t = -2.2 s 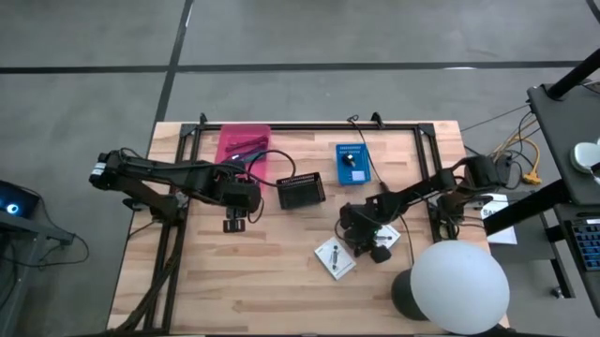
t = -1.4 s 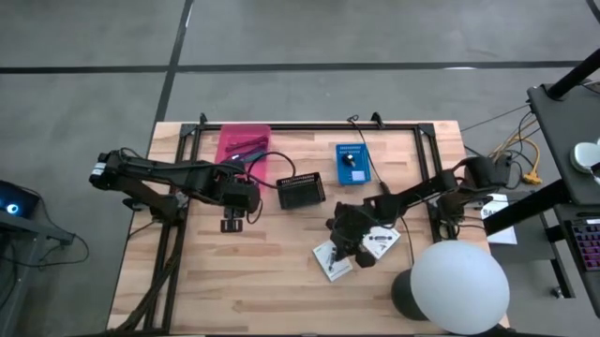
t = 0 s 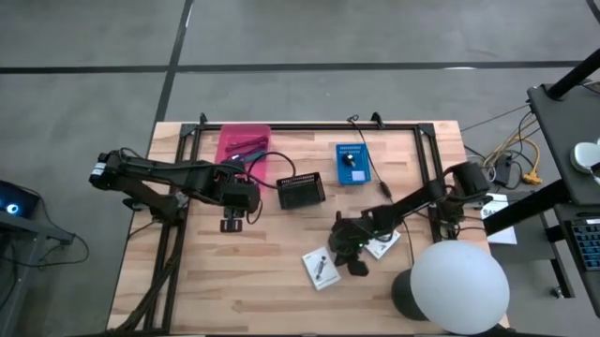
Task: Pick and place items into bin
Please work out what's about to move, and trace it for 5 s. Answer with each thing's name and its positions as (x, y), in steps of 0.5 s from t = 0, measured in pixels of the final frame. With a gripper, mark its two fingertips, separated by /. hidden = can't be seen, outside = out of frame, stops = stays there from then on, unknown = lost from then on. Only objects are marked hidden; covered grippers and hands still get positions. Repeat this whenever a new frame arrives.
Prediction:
white box with grey adapter picture: (321, 268) (312, 273) (306, 276) stops
robot's left gripper: (245, 194)/(245, 205) (245, 194)/(244, 205) (244, 194)/(243, 205) (256, 195)/(256, 207) (271, 196)/(275, 207) (274, 193)/(278, 203) stops
robot's right gripper: (335, 266)/(335, 266) (318, 274)/(318, 274) (312, 268)/(312, 268) (330, 232)/(330, 232) (349, 204)/(349, 204) (375, 227)/(370, 219) (391, 246)/(383, 240) (392, 253)/(385, 248) (386, 255)/(379, 251) (381, 252)/(380, 250) (374, 249)/(374, 248)

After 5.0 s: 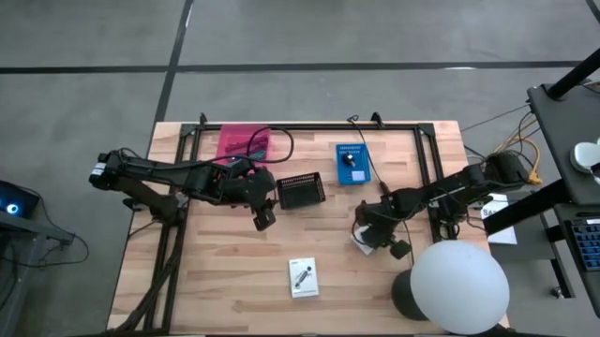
white box with dark adapter picture: (369, 235) (350, 216) (344, 201) (349, 195) (354, 195) (355, 196) (355, 196) (355, 198) (354, 197) (342, 187) (323, 174)
robot's left gripper: (274, 189)/(278, 200) (274, 189)/(278, 200) (295, 184)/(297, 197) (317, 178)/(318, 191) (334, 175)/(333, 188) (342, 181)/(339, 194) (346, 179)/(343, 193) (347, 186)/(344, 193) (345, 184)/(344, 187) (332, 182)/(331, 185) (313, 162)/(313, 165)
robot's right gripper: (374, 249)/(374, 248) (348, 228)/(348, 228) (346, 214)/(345, 214) (363, 204)/(363, 204) (368, 205)/(367, 205) (368, 205)/(368, 205) (368, 205)/(368, 205) (368, 206)/(368, 205) (370, 206)/(368, 205) (368, 204)/(362, 199) (360, 207)/(356, 203)

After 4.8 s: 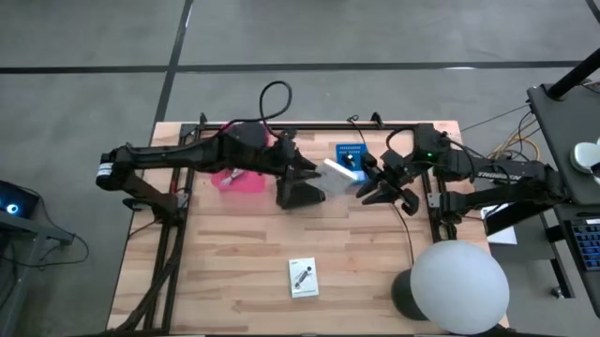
white box with dark adapter picture: (332, 179) (312, 175) hidden hidden hidden hidden hidden (299, 184) stops
robot's left gripper: (320, 170)/(320, 173) (302, 165)/(303, 168) (295, 170)/(295, 173) (296, 174)/(296, 176) (295, 175)/(296, 180) (299, 175)/(302, 189) (318, 198)/(320, 212) (308, 240)/(317, 249) (294, 278)/(309, 280) (286, 288)/(301, 288) (286, 289)/(300, 289)

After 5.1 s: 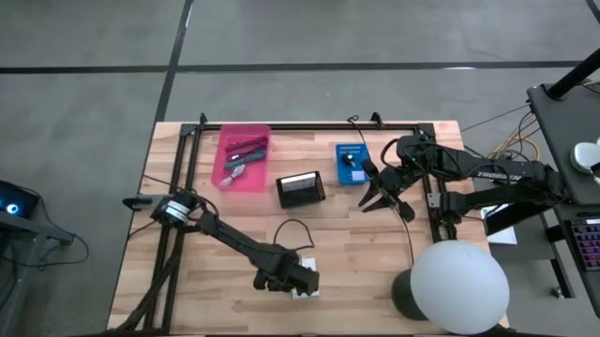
white box with grey adapter picture: (304, 278) (306, 281) (309, 284) (309, 288) (311, 292) (313, 293) (316, 291) (320, 289) (322, 288) (332, 280) (338, 263)
robot's left gripper: (286, 289)/(300, 290) (289, 292)/(301, 293) (294, 296)/(300, 296) (293, 301)/(298, 301) (294, 302)/(294, 302) (298, 298)/(298, 298) (302, 292)/(302, 292) (306, 291)/(306, 291) (307, 288)/(307, 288) (315, 281)/(315, 281) (327, 263)/(327, 263)

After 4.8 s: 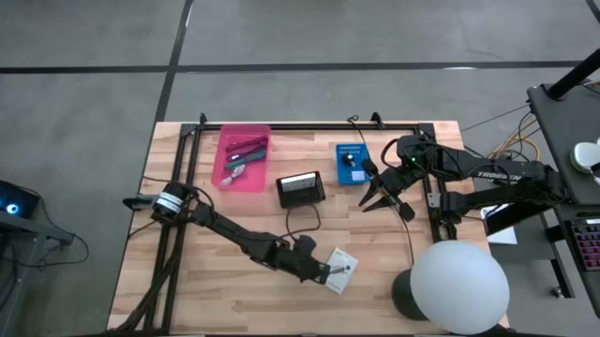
white box with grey adapter picture: (337, 271) (338, 252) (338, 252) (338, 252) (338, 252) (338, 252) (338, 252) (338, 252) (339, 252) (341, 253) (340, 260)
robot's left gripper: (323, 271)/(323, 271) (332, 240)/(332, 240) (334, 232)/(335, 232) (318, 229)/(326, 238) (318, 237)/(325, 246) (327, 236)/(334, 246) (336, 237)/(341, 248) (327, 240)/(332, 249) (323, 241)/(329, 251) (323, 245)/(328, 252) (323, 254)/(323, 255)

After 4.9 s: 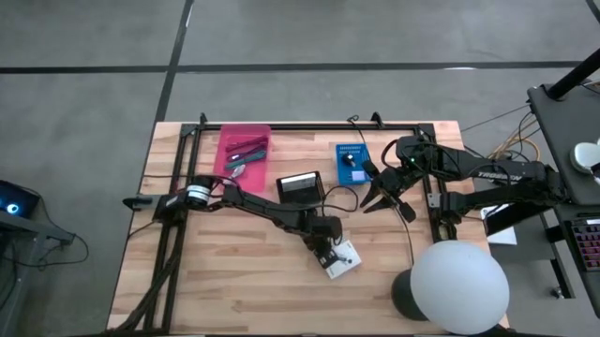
white box with grey adapter picture: (340, 259) (339, 262) (336, 263) (331, 255) (326, 248) (322, 241) (318, 235) stops
robot's left gripper: (323, 254)/(323, 255) (325, 254)/(325, 254) (327, 251)/(327, 251) (323, 248)/(323, 248) (321, 237)/(321, 237) (319, 216)/(319, 216) (320, 203)/(320, 203) (328, 231)/(329, 244) (321, 240)/(322, 251) (318, 238)/(319, 249) (317, 237)/(318, 247)

